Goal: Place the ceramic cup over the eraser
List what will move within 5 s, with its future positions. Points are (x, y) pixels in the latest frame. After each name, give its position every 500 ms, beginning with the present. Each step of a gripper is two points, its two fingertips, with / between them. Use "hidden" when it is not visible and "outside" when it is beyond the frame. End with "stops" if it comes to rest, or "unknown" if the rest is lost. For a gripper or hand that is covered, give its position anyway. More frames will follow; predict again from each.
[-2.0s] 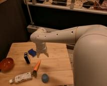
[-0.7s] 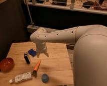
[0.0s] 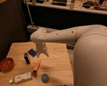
robot's right gripper: (37, 57)/(48, 56) (37, 57)/(48, 56) (37, 57)/(48, 56) (37, 57)/(48, 56) (37, 57)/(48, 56) (37, 57)/(48, 56) (37, 57)/(48, 56) (38, 58)/(48, 56) (38, 68)/(49, 64) (36, 76)/(48, 72) (38, 77)/(49, 73)

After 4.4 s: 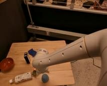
blue-gray ceramic cup: (45, 78) (45, 78) (45, 78) (45, 78) (45, 79) (45, 78) (42, 74) (38, 66) (33, 57) (28, 53) (24, 52)
robot's right gripper: (36, 75)/(48, 71) (38, 77)/(49, 73) (38, 79)/(49, 75) (39, 79)/(49, 75) (40, 79)/(47, 76) (43, 78)/(45, 77) (42, 73)/(42, 72) (37, 65)/(38, 64) (33, 54)/(34, 54) (28, 51)/(28, 51) (24, 52)/(25, 51)

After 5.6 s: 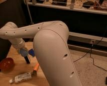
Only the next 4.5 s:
blue-gray ceramic cup: (24, 52) (25, 52) (25, 53) (26, 54) (26, 55) (27, 56) (29, 57) (32, 57) (38, 59) hidden
black eraser: (27, 58) (27, 58) (27, 58) (27, 58) (27, 58) (27, 58) (28, 58) (30, 59) (34, 60) (34, 59)
robot's right gripper: (24, 52)/(25, 51) (25, 51)/(25, 51) (25, 52)/(26, 52) (25, 53)/(26, 53) (23, 56)/(30, 54) (21, 58)/(33, 53) (22, 58)/(34, 53) (22, 58)/(34, 53) (23, 57)/(35, 52) (22, 55)/(34, 51)

